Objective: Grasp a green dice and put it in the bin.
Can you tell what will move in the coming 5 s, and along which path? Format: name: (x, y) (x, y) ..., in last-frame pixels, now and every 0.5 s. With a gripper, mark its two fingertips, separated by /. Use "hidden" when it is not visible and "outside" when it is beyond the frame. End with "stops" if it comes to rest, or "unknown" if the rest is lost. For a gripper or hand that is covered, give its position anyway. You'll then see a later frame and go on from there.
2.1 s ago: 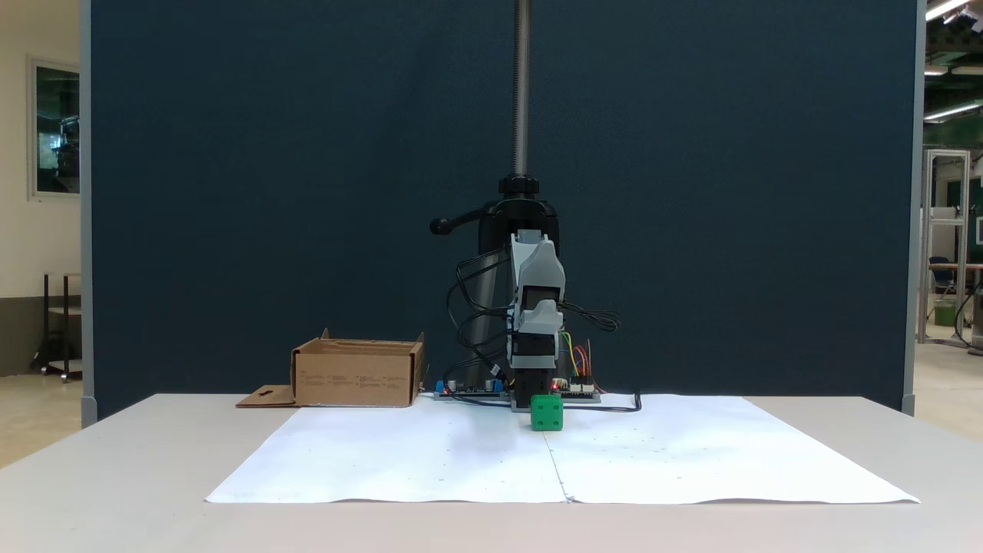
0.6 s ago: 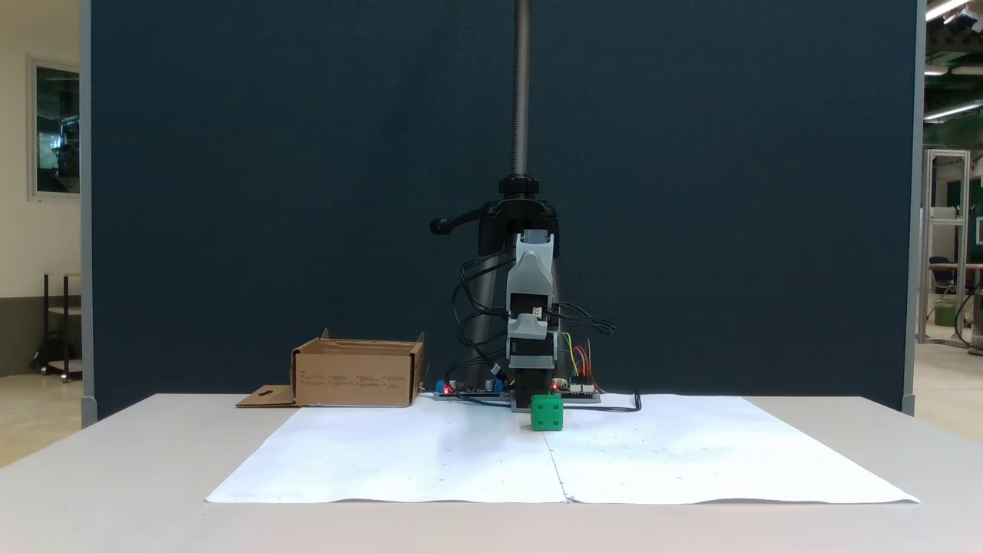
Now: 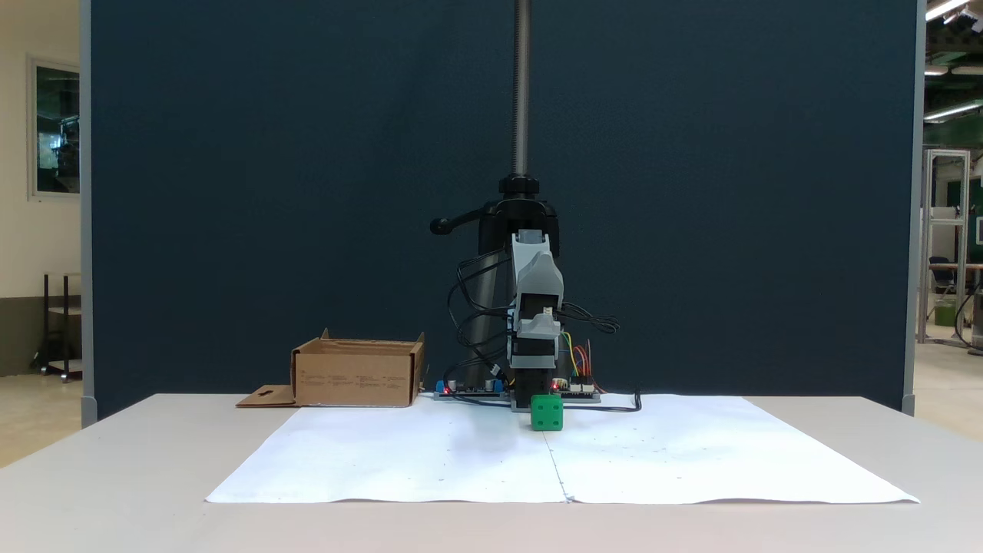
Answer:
gripper: (545, 258)/(546, 308) (562, 272)/(563, 322) (550, 265)/(549, 316) (539, 320)/(545, 347) (529, 342)/(541, 348) (548, 342)/(553, 348) (546, 354)/(553, 355) (540, 381)/(548, 375) (542, 385)/(549, 378) (546, 397)/(552, 390) (553, 411)/(551, 403)

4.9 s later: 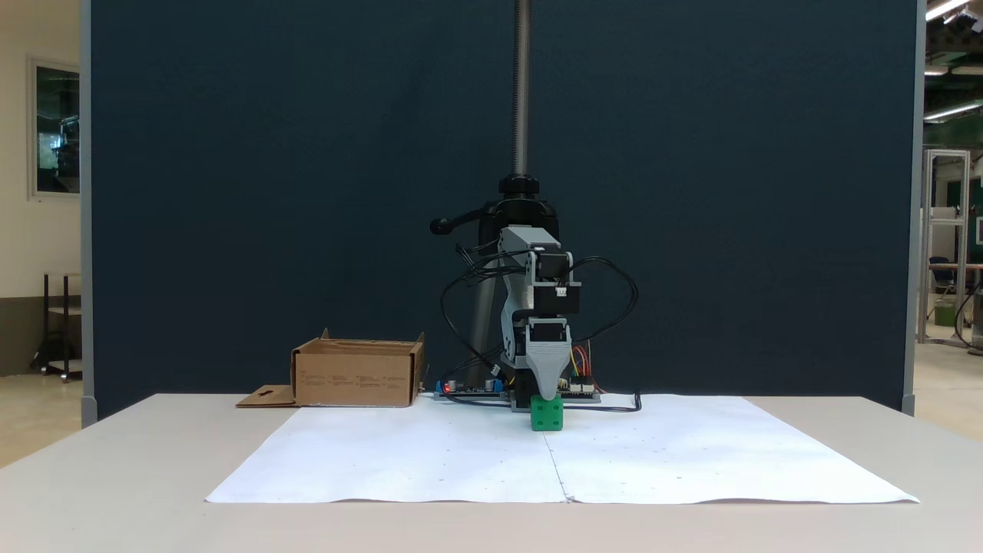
green dice: (547, 413) (547, 413) (547, 413) (547, 413) (542, 409) (530, 399) (519, 389) (464, 360) (360, 308) (354, 312) hidden
gripper: (554, 409)/(552, 401) (556, 421)/(554, 415) (553, 429)/(552, 422) (551, 433)/(550, 425) (550, 434)/(549, 427) (551, 435)/(550, 430) (545, 430)/(548, 432) (421, 302)/(433, 324) (296, 293)/(310, 312) (331, 319)/(346, 332) (356, 345)/(374, 354)

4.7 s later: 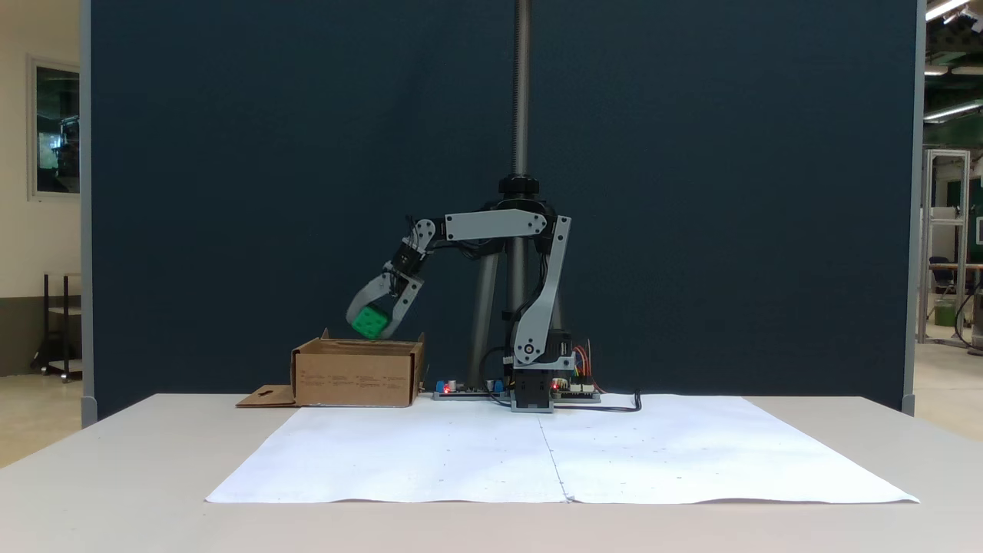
gripper: (346, 334)/(363, 344) (349, 347)/(375, 358) (332, 341)/(368, 357) (322, 249)/(348, 288) (441, 239)/(454, 285) (539, 262)/(538, 309) (541, 383)/(539, 416) (541, 354)/(539, 398) (540, 304)/(539, 353) (540, 271)/(539, 320) (533, 247)/(532, 294)

